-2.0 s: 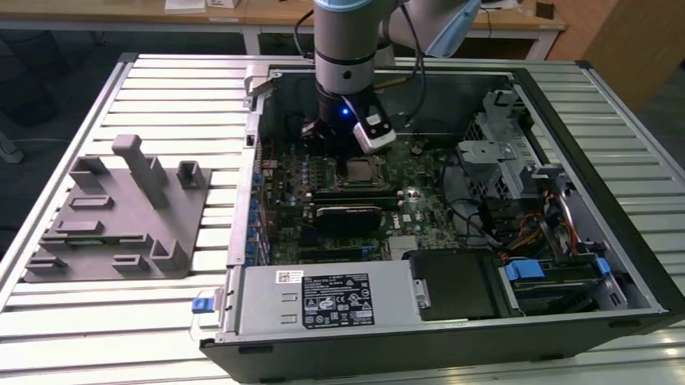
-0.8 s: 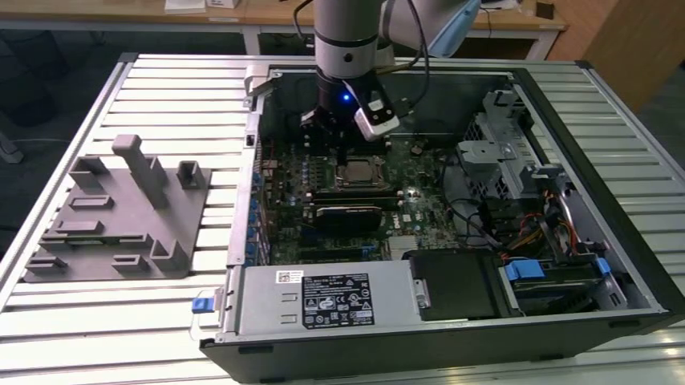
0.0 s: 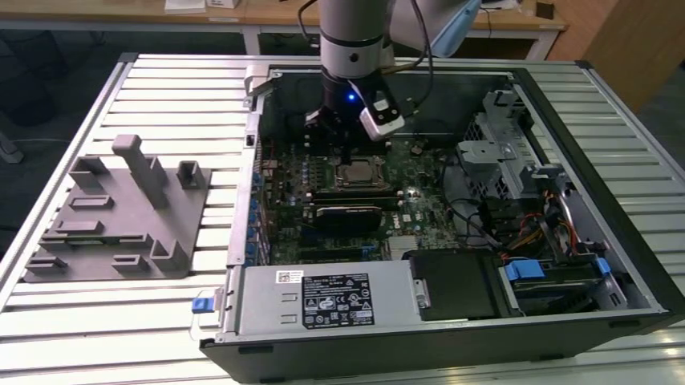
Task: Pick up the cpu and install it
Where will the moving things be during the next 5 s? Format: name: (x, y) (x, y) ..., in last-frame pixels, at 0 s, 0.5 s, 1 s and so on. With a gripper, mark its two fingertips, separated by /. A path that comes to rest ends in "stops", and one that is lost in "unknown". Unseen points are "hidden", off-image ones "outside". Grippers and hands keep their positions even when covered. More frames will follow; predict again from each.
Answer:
gripper: (346, 161)/(345, 161) (354, 160)/(354, 160) (358, 160)/(358, 160) (359, 156)/(359, 156) (359, 155)/(359, 155) (359, 155)/(359, 155) (358, 155)/(357, 155) (350, 155)/(350, 155) (341, 155)/(341, 155) (332, 155)/(331, 155) (323, 155)/(322, 155)

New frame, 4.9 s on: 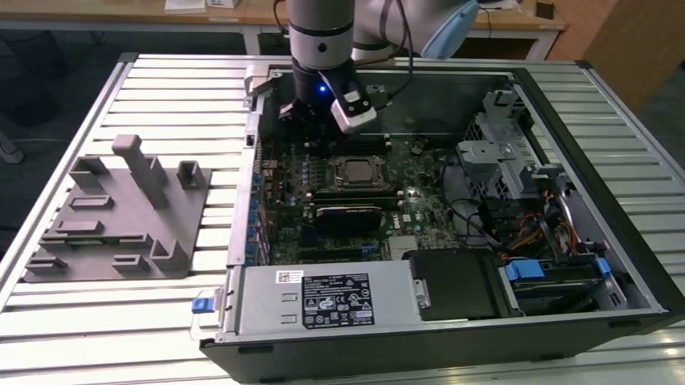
metal CPU socket lever: (324, 145) (324, 145) (324, 145) (324, 145) (324, 145) (324, 145) (325, 145) (326, 143) (329, 141) (335, 142) (345, 145)
gripper: (325, 155)/(324, 155) (320, 154)/(320, 154) (320, 150)/(320, 150) (320, 147)/(320, 147) (319, 145)/(318, 145) (317, 141)/(316, 141) (316, 137)/(316, 137) (316, 133)/(315, 133) (318, 133)/(318, 133) (328, 133)/(328, 133) (338, 133)/(338, 133)

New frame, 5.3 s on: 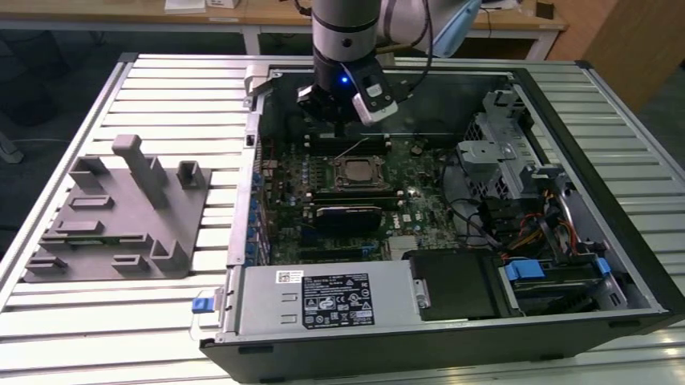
gripper: (339, 133)/(339, 133) (339, 133)/(339, 133) (342, 134)/(341, 134) (344, 136)/(344, 136) (350, 137)/(349, 137) (356, 139)/(355, 139) (358, 141)/(358, 141) (359, 143)/(358, 143) stops

